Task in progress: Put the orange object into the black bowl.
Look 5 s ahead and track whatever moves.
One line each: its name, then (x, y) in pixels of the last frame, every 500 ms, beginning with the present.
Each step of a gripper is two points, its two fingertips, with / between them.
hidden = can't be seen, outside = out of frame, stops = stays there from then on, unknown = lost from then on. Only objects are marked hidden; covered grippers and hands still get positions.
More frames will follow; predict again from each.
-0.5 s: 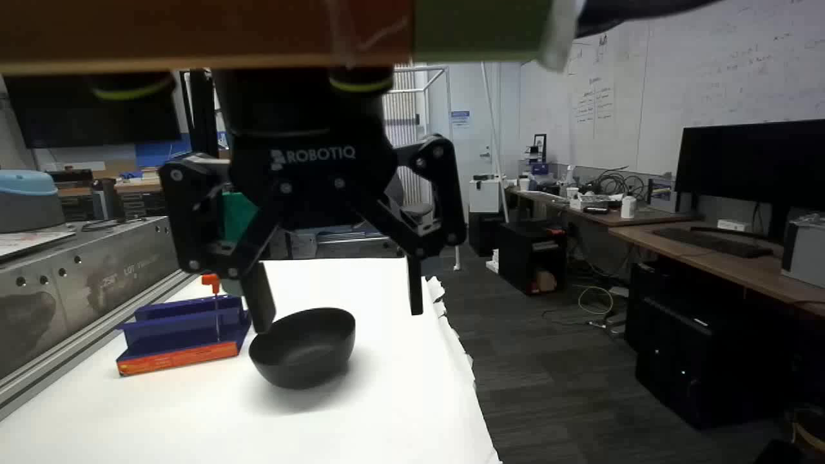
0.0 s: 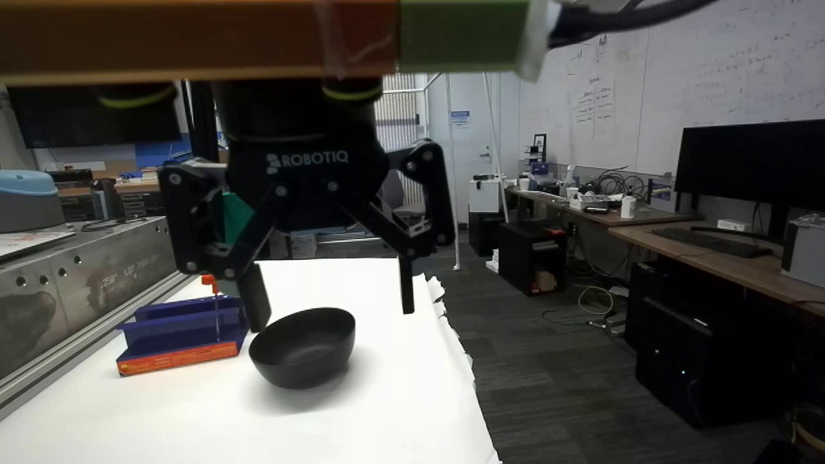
orange T-handle hex key: (218, 300) (218, 300) (218, 300) (218, 300) (218, 300) (218, 300) (218, 300) (219, 289) (222, 246) (259, 237) (300, 277)
gripper: (403, 309)/(268, 327) (304, 263)/(209, 285) (286, 246)/(216, 260) (259, 270)/(198, 279) (220, 286)/(161, 293) (221, 288)/(169, 294) (237, 288)/(211, 293) (232, 279)/(227, 281) (230, 229)/(225, 231) (274, 213)/(269, 216) (319, 267)/(314, 269)

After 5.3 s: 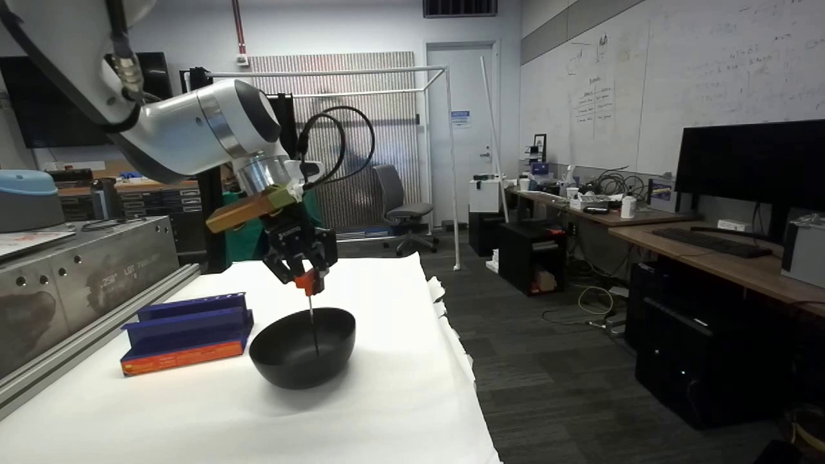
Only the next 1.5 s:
orange T-handle hex key: (309, 308) (313, 313) (325, 313) (327, 317)
gripper: (323, 293)/(318, 295) (327, 295)/(303, 304) (333, 286)/(287, 301) (319, 267)/(269, 279)

